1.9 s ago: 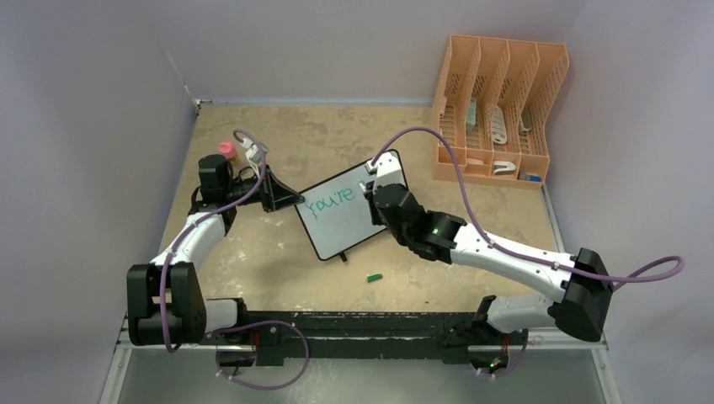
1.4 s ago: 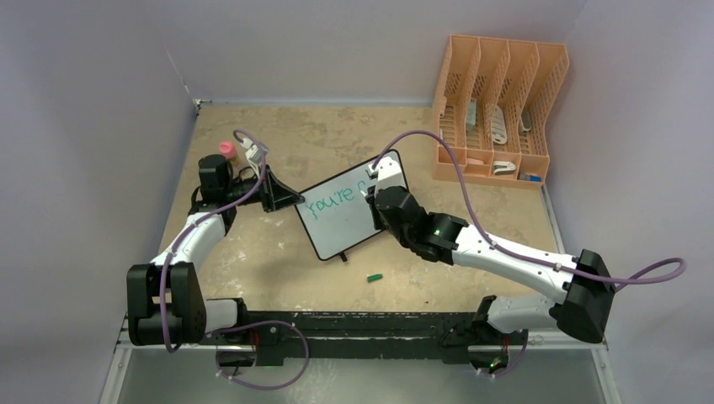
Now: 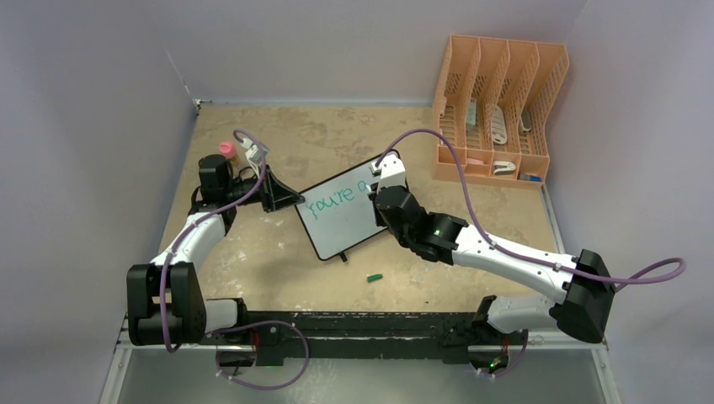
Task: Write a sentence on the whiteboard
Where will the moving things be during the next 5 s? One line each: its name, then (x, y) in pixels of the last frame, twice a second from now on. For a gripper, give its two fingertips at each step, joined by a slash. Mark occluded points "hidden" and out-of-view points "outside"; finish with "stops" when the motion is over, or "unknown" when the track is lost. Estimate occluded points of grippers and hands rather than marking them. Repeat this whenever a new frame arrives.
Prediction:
white marker with green tip: (375, 198) (375, 198) (375, 198) (376, 199) (377, 200) (381, 197) (380, 196) (378, 198) (370, 207) (364, 214) (362, 216)
robot's left gripper: (304, 197)/(304, 198) (304, 197)/(304, 198) (304, 197)/(304, 198) (304, 197)/(304, 198) (304, 197)/(304, 198) (304, 197)/(304, 198) (303, 195)/(305, 199) (300, 208)/(305, 211) (301, 213)/(304, 215) (308, 215)/(309, 216) (308, 209)/(309, 210)
robot's right gripper: (376, 198)/(379, 197) (376, 197)/(379, 196) (376, 197)/(379, 196) (377, 200)/(380, 199) (378, 201)/(381, 200) (382, 196)/(385, 195) (380, 198)/(383, 197) (379, 198)/(382, 197) (371, 207)/(374, 206) (364, 215)/(367, 213) (361, 217)/(364, 216)

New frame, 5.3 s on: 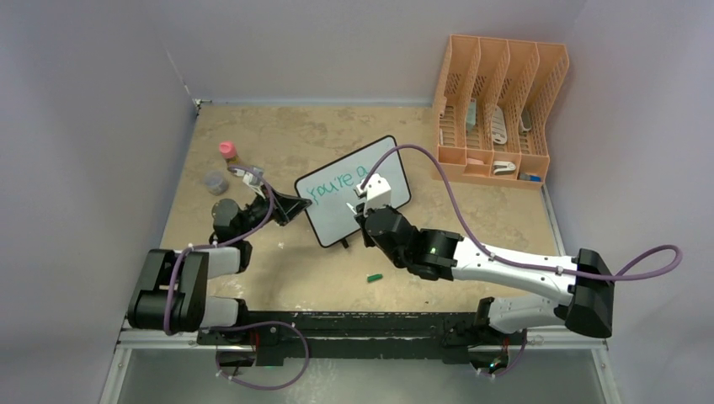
white marker with green tip: (360, 217) (348, 215) (336, 218) (328, 219) (324, 220) (321, 219) (318, 220) (318, 221) stops
robot's right gripper: (359, 218)/(362, 216) (349, 216)/(352, 214) (336, 222)/(338, 220) (329, 221)/(332, 219) (329, 224)/(331, 222) (326, 224)/(329, 222) (325, 225)/(328, 223) (326, 226)/(329, 224) (327, 228)/(330, 226) stops

